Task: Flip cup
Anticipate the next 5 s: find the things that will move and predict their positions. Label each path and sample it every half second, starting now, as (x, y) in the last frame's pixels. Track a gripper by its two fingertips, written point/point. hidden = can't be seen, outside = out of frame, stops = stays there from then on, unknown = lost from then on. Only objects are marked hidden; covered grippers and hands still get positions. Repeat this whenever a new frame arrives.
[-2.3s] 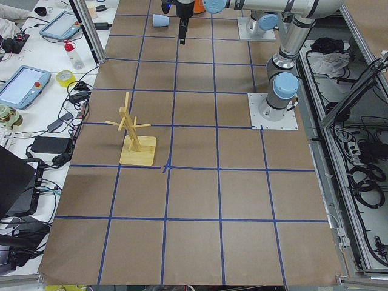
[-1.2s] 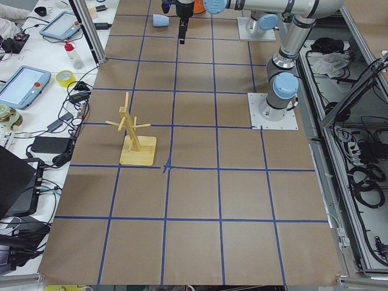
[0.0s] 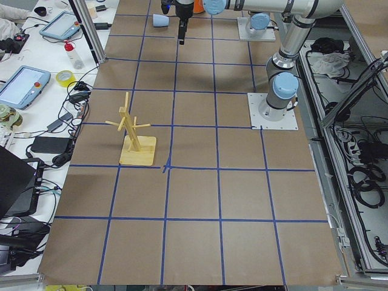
light blue cup: (161, 21) (161, 21) (161, 21) (162, 30) (163, 41) (164, 52) (166, 59) (168, 66) stops
robot's left gripper: (182, 45)/(184, 33) (182, 45)/(184, 33) (182, 45)/(184, 33) (182, 45)/(184, 33) (181, 45)/(184, 33) (181, 45)/(183, 33) (181, 46)/(183, 34) (181, 46)/(183, 34) (181, 46)/(183, 34) (181, 46)/(183, 34) (180, 53)/(181, 39)
robot's right gripper: (164, 2)/outside (157, 19)/(159, 12) (158, 26)/(158, 19) (156, 26)/(156, 20) (162, 43)/(156, 36) (170, 56)/(160, 51) (171, 63)/(159, 60) (174, 68)/(162, 66) (175, 66)/(161, 63) (179, 41)/(164, 37) outside

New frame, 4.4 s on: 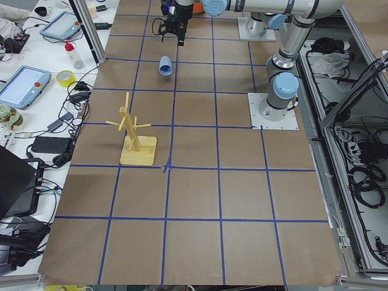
robot's left gripper: (181, 46)/(183, 34) (180, 51)/(182, 38) (172, 54)/(174, 38) (165, 62)/(167, 46) (162, 68)/(164, 53) (162, 71)/(163, 56) (165, 70)/(166, 55) (168, 65)/(166, 52) (166, 59)/(165, 54) (164, 51)/(163, 50) (159, 48)/(159, 47)
robot's right gripper: (177, 49)/(163, 45) (190, 7)/(176, 2) outside outside outside outside outside stops

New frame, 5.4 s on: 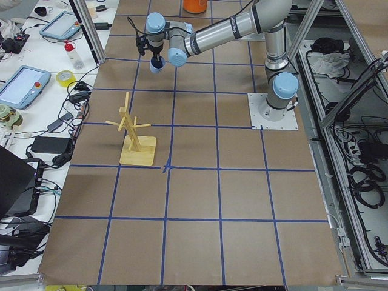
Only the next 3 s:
light blue cup: (157, 65) (153, 78) (150, 89) (146, 95) (143, 101) stops
robot's left gripper: (156, 58)/(156, 57) (153, 78)/(153, 78) (147, 91)/(147, 90) (148, 96)/(148, 95) (146, 96)/(149, 89) (149, 84)/(152, 75) (162, 59)/(165, 50)

